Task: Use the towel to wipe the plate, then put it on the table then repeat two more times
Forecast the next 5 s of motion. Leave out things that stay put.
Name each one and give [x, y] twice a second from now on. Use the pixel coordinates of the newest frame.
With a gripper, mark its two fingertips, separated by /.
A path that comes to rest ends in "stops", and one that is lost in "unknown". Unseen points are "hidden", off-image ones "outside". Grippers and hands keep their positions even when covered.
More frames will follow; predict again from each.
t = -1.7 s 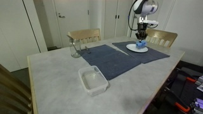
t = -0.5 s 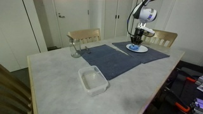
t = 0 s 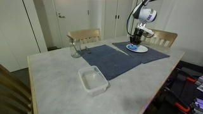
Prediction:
light blue towel: [133, 47] [135, 47] [138, 47] [142, 48] [143, 49] [139, 49] [137, 48] [139, 48] [139, 48] [134, 48] [131, 48]
gripper: [134, 49]/[132, 48] [136, 48]/[135, 48] [139, 47]/[138, 47] [143, 48]/[142, 48] [146, 50]/[144, 50] [139, 50]/[138, 50] [137, 49]/[136, 49] [140, 48]/[140, 48] [141, 49]/[141, 49] [135, 48]/[135, 48] [131, 48]/[131, 48]

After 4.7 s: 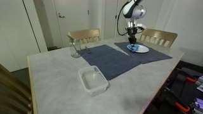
light blue towel: [133, 48] [131, 48] [128, 49] [126, 50] [127, 52] stops
gripper: [134, 48]/[133, 48] [129, 49]/[129, 48] [127, 49]/[127, 49] [127, 49]/[127, 48] [128, 40]/[127, 38] [130, 39]/[130, 36] [130, 39]/[129, 37] [131, 40]/[130, 38] [137, 38]/[136, 35] [135, 38]/[135, 37] [140, 38]/[140, 37]

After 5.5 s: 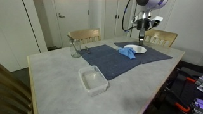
gripper: [140, 46]/[141, 45] [139, 48]/[138, 49] [138, 50]/[136, 50] [137, 50]/[135, 51] [137, 54]/[135, 55] [137, 58]/[136, 58] [136, 57]/[136, 57] [132, 52]/[131, 53] [131, 51]/[128, 52] [130, 52]/[128, 52] [128, 51]/[128, 51]

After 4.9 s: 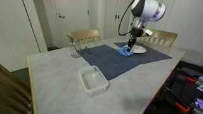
light blue towel: [125, 51] [125, 46] [125, 41] [133, 38] [138, 38] [137, 42] [135, 45] [136, 45] [136, 46] [135, 47] [134, 48]
gripper: [129, 51]/[128, 51] [128, 47]/[128, 47] [129, 38]/[129, 38] [137, 31]/[137, 31] [142, 30]/[142, 30] [141, 39]/[140, 39] [136, 41]/[136, 41] [138, 43]/[138, 43] [139, 45]/[139, 45] [140, 49]/[140, 49] [137, 51]/[137, 51]

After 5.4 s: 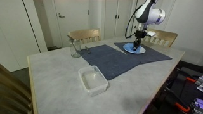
light blue towel: [132, 48] [131, 47] [130, 47] [129, 46] [131, 46] [133, 47] [132, 48] [130, 49] [126, 49] [122, 49] [120, 48]
gripper: [135, 51]/[135, 51] [133, 51]/[133, 51] [131, 50]/[131, 50] [132, 49]/[132, 49] [136, 48]/[136, 48] [139, 50]/[139, 50] [138, 52]/[138, 52] [133, 51]/[133, 51] [128, 46]/[127, 47] [125, 45]/[125, 45] [124, 39]/[124, 39]

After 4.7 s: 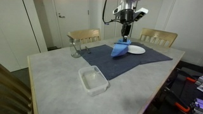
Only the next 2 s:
light blue towel: [121, 48] [120, 48] [123, 59] [125, 62] [126, 64]
gripper: [124, 42]/[125, 42] [125, 40]/[125, 40] [130, 53]/[130, 52] [130, 58]/[131, 58] [127, 44]/[130, 43]

